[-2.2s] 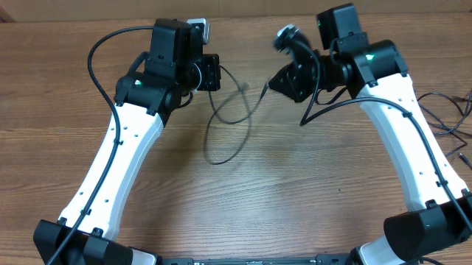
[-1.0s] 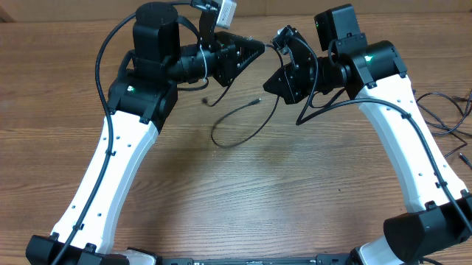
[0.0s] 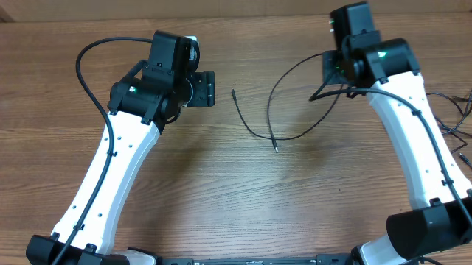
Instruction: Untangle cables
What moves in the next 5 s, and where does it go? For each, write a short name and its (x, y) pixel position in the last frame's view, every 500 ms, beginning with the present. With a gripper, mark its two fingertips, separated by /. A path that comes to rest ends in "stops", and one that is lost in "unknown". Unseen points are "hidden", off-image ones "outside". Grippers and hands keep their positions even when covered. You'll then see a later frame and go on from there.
thin black cable: (295, 105) (315, 104) (398, 101) (437, 108) (423, 108) (405, 105) stops
robot's left gripper: (182, 86)/(211, 86) (175, 93)/(207, 92) (174, 94)/(206, 93) (174, 94)/(206, 93) (173, 94)/(208, 93) (173, 93)/(208, 93) (149, 113)/(190, 108) (119, 150)/(161, 137) (107, 167)/(149, 151) (108, 176)/(150, 161) (108, 176)/(150, 161)
robot's right gripper: (347, 68)/(347, 68) (381, 56)/(381, 56) outside outside outside (429, 81)/(453, 101) (339, 89)/(375, 93) (342, 93)/(380, 99) (353, 121)/(396, 123) (350, 127)/(392, 130) (351, 103)/(394, 105)

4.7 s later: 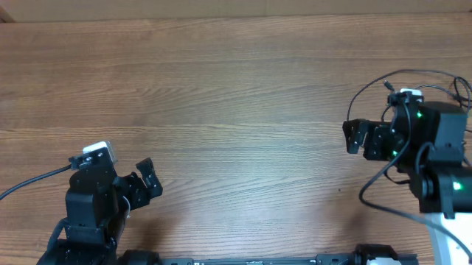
robot's left gripper: (108, 176)/(150, 161) (108, 176)/(150, 161) (108, 176)/(150, 161) (108, 176)/(150, 161) (108, 176)/(150, 161) (108, 176)/(150, 161) (108, 176)/(150, 161) (103, 172)/(144, 157) (114, 156)/(150, 147) (123, 153)/(163, 151) (127, 156)/(167, 155)
robot's right gripper: (347, 126)/(388, 129) (361, 95)/(407, 94) (359, 132)/(406, 126) (354, 141)/(398, 137) (340, 149)/(380, 146) stops

